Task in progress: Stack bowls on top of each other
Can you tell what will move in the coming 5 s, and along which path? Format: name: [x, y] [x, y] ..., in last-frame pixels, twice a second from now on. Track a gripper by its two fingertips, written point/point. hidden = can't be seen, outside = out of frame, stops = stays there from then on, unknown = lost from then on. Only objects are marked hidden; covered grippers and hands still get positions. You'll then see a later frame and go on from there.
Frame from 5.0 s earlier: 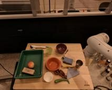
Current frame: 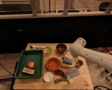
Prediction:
robot's right gripper: [76, 62]/[70, 51] [75, 61]/[68, 51] [73, 58]/[65, 50] [72, 54]/[63, 47] [71, 53]/[62, 46] [70, 54]/[62, 47] [71, 55]/[63, 48] [72, 55]/[64, 49] [70, 55]/[65, 51] [67, 54]/[67, 53] [67, 53]/[66, 53]

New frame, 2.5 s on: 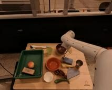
dark purple bowl: [61, 49] [61, 49] [61, 49] [62, 49] [62, 49] [62, 49] [62, 50] [61, 50] [61, 51] [61, 51] [60, 52]
robot's right gripper: [70, 54]/[62, 47] [71, 55]/[63, 48] [72, 55]/[64, 49] [70, 55]/[65, 51] [67, 54]/[67, 53] [67, 53]/[66, 53] [66, 53]/[65, 53] [67, 52]/[66, 52] [67, 52]/[66, 52] [66, 52]/[66, 52] [66, 53]/[65, 53]

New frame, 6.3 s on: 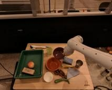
dark purple bowl: [59, 53] [59, 54] [59, 55] [58, 56] [55, 58] [54, 59] [53, 60] [53, 62] [53, 63] stops
robot's right gripper: [66, 56]/[65, 56] [66, 57]/[65, 57] [66, 58]/[65, 58] [65, 59]/[64, 59] [62, 60]/[61, 60] [60, 62]/[59, 62] [61, 63]/[56, 63] [63, 62]/[53, 62] [63, 61]/[53, 61] [63, 60]/[53, 60] [63, 57]/[53, 58]

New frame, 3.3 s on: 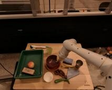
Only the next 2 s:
dark purple bowl: [53, 61] [53, 62] [53, 63] stops
robot's right gripper: [62, 62]/[54, 62] [63, 61]/[53, 62] [63, 60]/[53, 61] [63, 58]/[53, 58] [63, 57]/[53, 58]

